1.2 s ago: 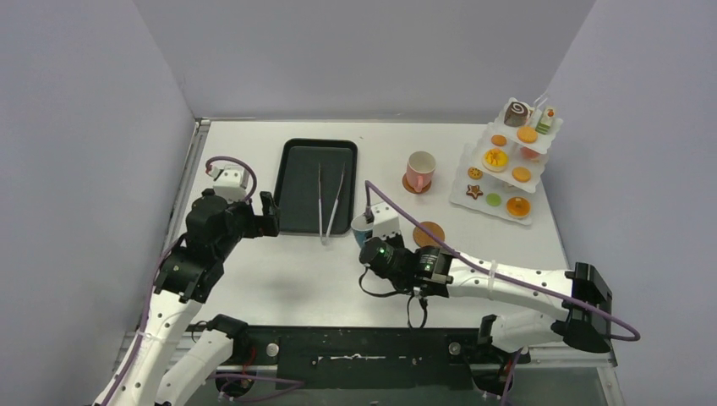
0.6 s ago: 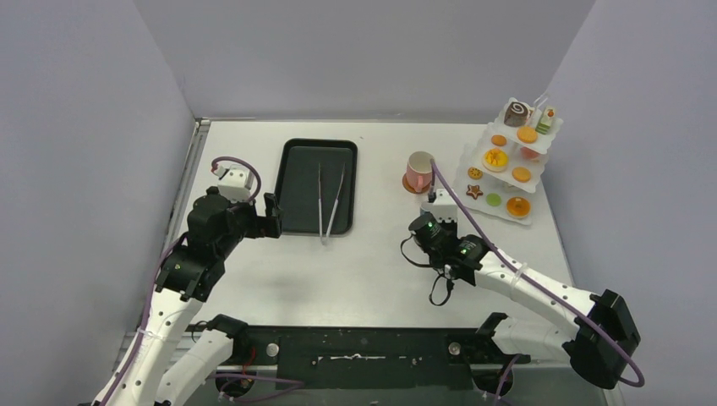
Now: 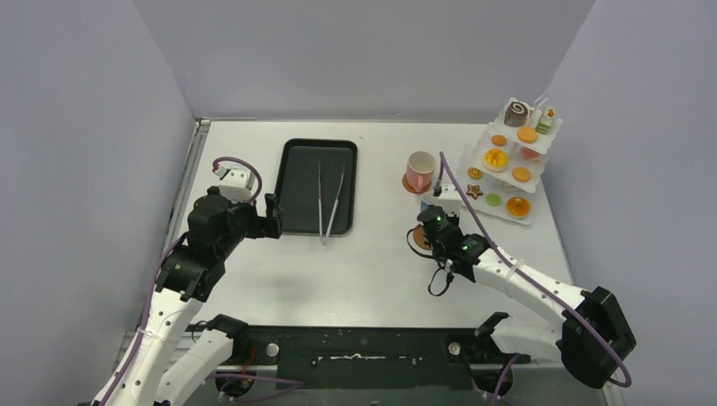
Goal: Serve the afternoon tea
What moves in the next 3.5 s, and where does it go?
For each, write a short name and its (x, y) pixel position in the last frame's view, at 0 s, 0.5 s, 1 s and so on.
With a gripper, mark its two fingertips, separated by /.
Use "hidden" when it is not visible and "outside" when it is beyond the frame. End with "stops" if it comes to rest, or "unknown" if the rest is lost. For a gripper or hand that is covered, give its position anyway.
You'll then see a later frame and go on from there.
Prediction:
blue mug: (431, 207) (430, 210) (431, 223) stops
robot's left gripper: (249, 206)/(284, 212) (249, 206)/(284, 212) (249, 206)/(284, 212) (249, 206)/(284, 212) (248, 206)/(283, 212) (249, 206)/(284, 212) (268, 202)/(300, 208) (285, 205)/(313, 210)
robot's right gripper: (433, 227)/(440, 227) (430, 230)/(437, 230) (430, 241)/(439, 242) (432, 248)/(441, 248) (428, 243)/(436, 244) (420, 239)/(448, 241) (428, 204)/(468, 209) (442, 207)/(482, 212)

